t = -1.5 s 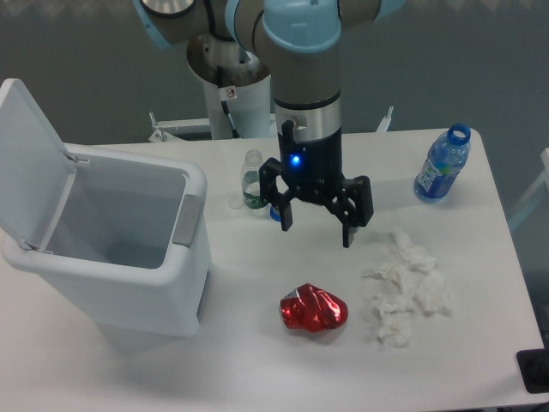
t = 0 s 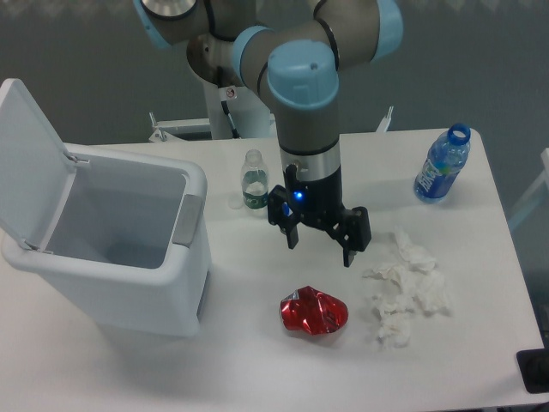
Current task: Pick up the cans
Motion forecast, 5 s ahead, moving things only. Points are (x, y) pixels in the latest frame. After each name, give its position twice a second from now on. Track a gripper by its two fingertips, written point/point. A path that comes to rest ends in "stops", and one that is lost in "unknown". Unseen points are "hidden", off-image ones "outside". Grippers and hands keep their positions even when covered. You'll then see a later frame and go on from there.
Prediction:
gripper: (343, 261)/(293, 244) (346, 277)/(298, 258) (325, 303)/(294, 268) (306, 315)/(285, 275) (300, 320)/(281, 279) (299, 323)/(280, 283) (301, 326)/(282, 286) (302, 326)/(283, 286) (303, 326)/(284, 287) (304, 330)/(285, 290) (306, 328)/(288, 288)

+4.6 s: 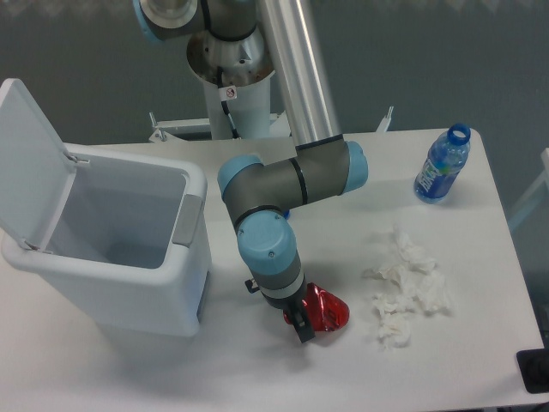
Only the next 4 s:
crushed red can: (316, 310) (317, 306) (317, 305) (323, 303) (327, 302) (335, 296) (346, 285) (357, 275) (364, 273)
gripper: (304, 329)/(285, 289) (307, 328)/(289, 288) (307, 326)/(292, 284) (308, 323)/(294, 287) (309, 320)/(298, 291) (311, 320)/(299, 291) (327, 307)/(311, 279) (343, 295)/(317, 271) (361, 285)/(330, 263)

